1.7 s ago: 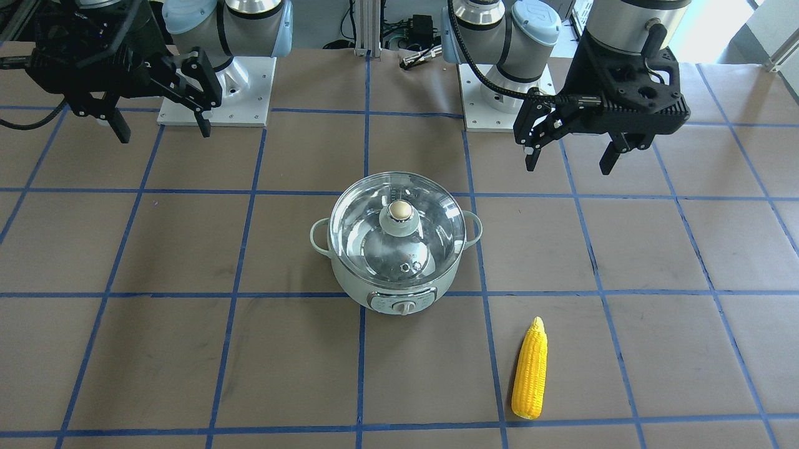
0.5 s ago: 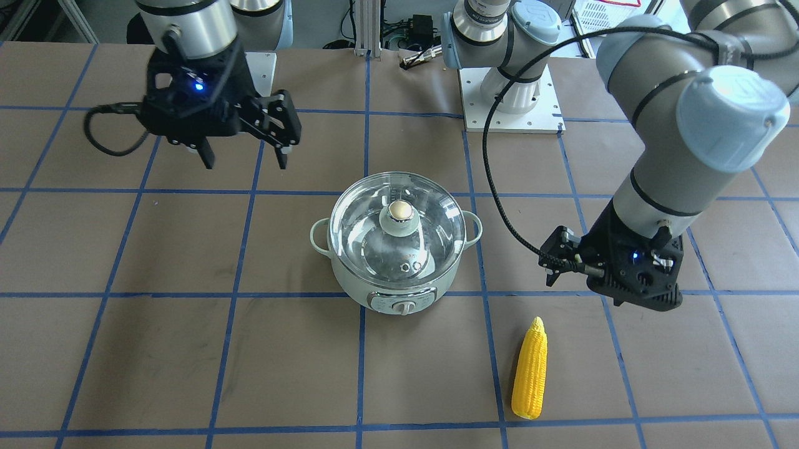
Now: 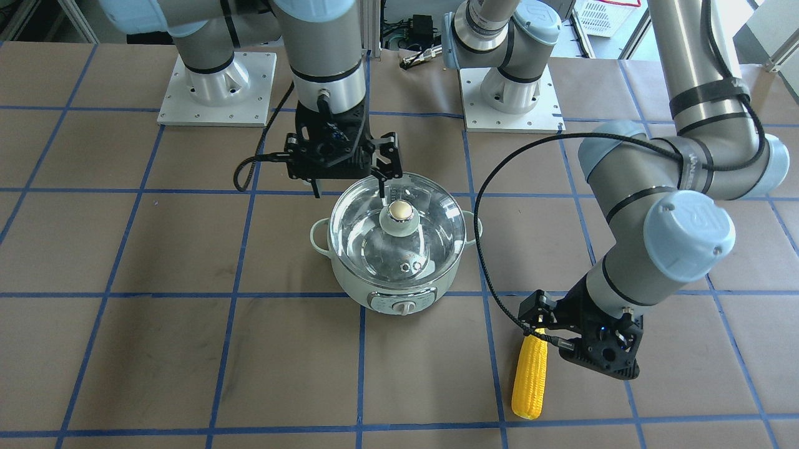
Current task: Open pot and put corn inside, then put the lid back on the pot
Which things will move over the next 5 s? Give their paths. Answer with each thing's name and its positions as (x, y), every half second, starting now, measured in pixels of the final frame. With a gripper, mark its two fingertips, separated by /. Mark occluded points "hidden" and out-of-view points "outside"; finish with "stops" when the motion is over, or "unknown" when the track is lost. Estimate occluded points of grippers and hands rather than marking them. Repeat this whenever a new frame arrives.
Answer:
glass pot lid with knob: (397, 228) (397, 228) (397, 228) (397, 229) (395, 233) (327, 235) (246, 238) (182, 244) (156, 248) (151, 249) (147, 251)
yellow corn cob: (531, 369) (531, 369) (531, 369) (534, 367) (545, 362) (555, 329) (556, 290) (470, 249) (428, 235) (413, 238) (400, 241)
robot's left gripper: (582, 350)/(528, 332) (564, 377)/(515, 358) (560, 384)/(514, 367) (552, 380)/(517, 371) (554, 375)/(531, 371) (564, 347)/(546, 345) (564, 296)/(545, 298) (477, 252)/(458, 254) (417, 224)/(399, 224) (413, 224)/(395, 224) (409, 235)/(392, 235)
robot's right gripper: (380, 198)/(320, 197) (423, 208)/(370, 206) (429, 213)/(381, 212) (419, 219)/(381, 218) (409, 221)/(382, 221) (381, 220)/(352, 220) (259, 218)/(225, 220) (183, 223)/(146, 229) (165, 228)/(128, 236) (164, 229)/(127, 237) (153, 229)/(117, 237)

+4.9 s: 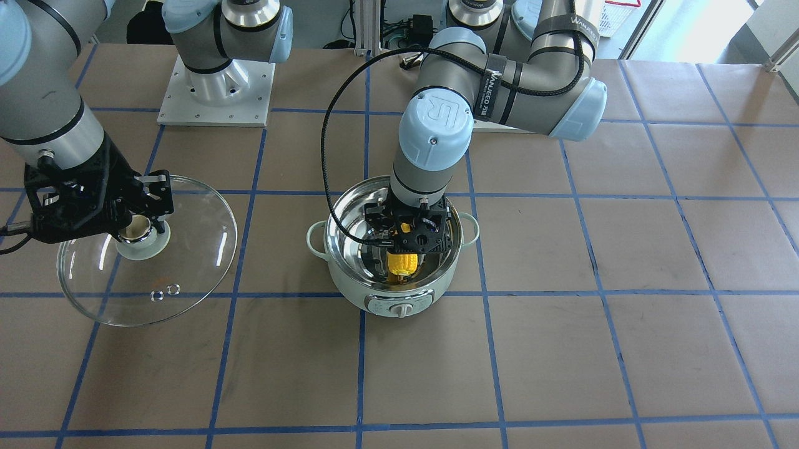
glass pot lid with knob: (147, 251) (144, 250) (140, 249) (151, 248) (198, 246) (247, 244) (316, 244) (359, 239) (385, 232) (390, 230) (392, 230)
robot's left gripper: (410, 233)/(393, 234) (419, 235)/(383, 236) (438, 237)/(387, 236) (516, 248)/(459, 249) (586, 239)/(525, 243) (595, 224)/(531, 228) (593, 225)/(530, 229) (597, 229)/(533, 233) stops
robot's right gripper: (157, 229)/(120, 237) (145, 229)/(108, 236) (145, 229)/(109, 236) (145, 228)/(109, 235) (180, 227)/(144, 231) (257, 228)/(223, 229) (325, 231)/(294, 230) (382, 223)/(354, 221) (409, 213)/(381, 211) stops

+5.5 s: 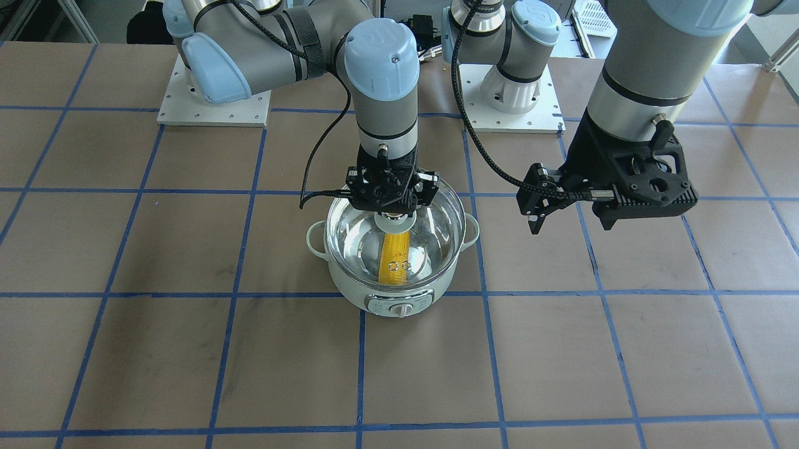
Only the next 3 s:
robot's right gripper: (409, 218)/(382, 215) (411, 217)/(380, 215) (408, 219)/(375, 216) (333, 223)/(289, 224) (237, 176)/(166, 181) (212, 158)/(134, 162) (213, 156)/(136, 161)

